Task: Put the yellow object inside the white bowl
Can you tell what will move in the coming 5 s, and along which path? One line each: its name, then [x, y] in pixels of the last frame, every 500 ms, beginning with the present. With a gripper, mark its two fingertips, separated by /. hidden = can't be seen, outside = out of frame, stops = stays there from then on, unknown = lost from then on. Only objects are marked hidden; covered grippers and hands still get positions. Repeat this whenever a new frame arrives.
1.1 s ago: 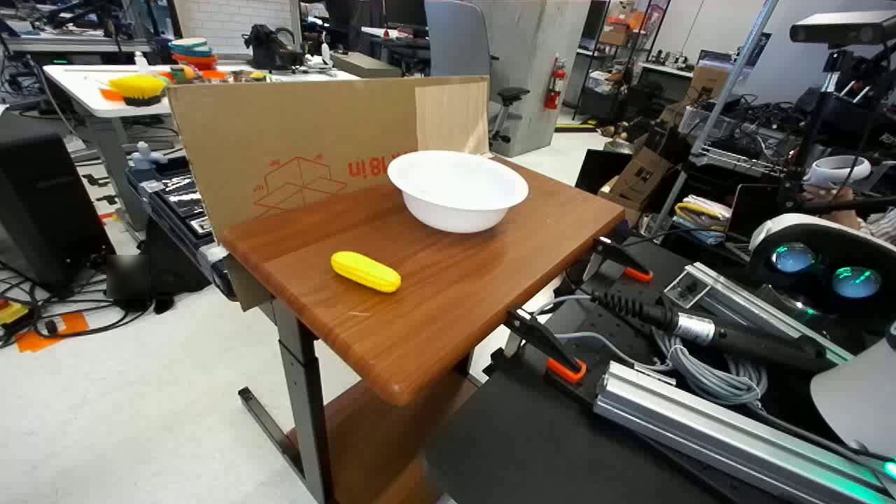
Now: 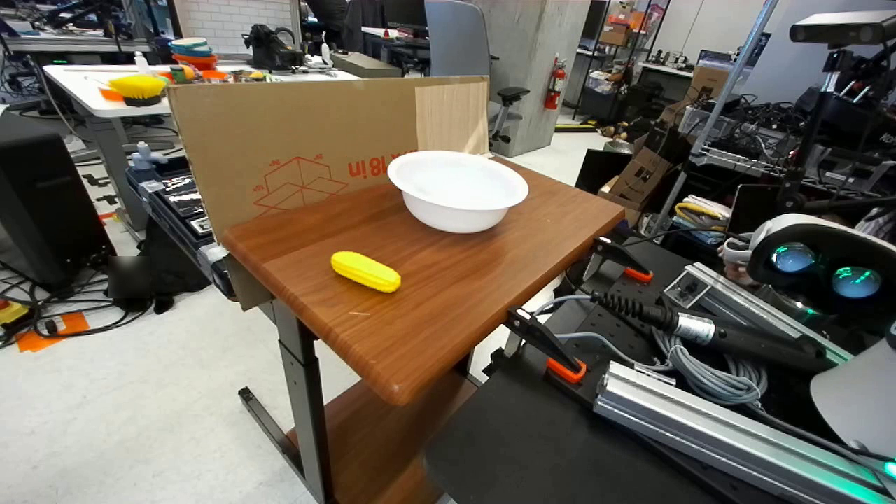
yellow toy corn: [365, 272] [365, 272] [365, 272] [365, 272] [361, 273] [354, 274] [350, 263] [373, 169] [398, 106] [432, 123] [462, 139]
black two-finger gripper: outside [332, 98]/[414, 106] [314, 131]/[396, 134] [305, 192]/[383, 184] [311, 239]/[378, 224] [321, 266]/[369, 252] [333, 277]/[364, 263] [354, 178]/[384, 169] [380, 111]/[408, 106] [417, 129]/[442, 125] [449, 144]/[472, 141]

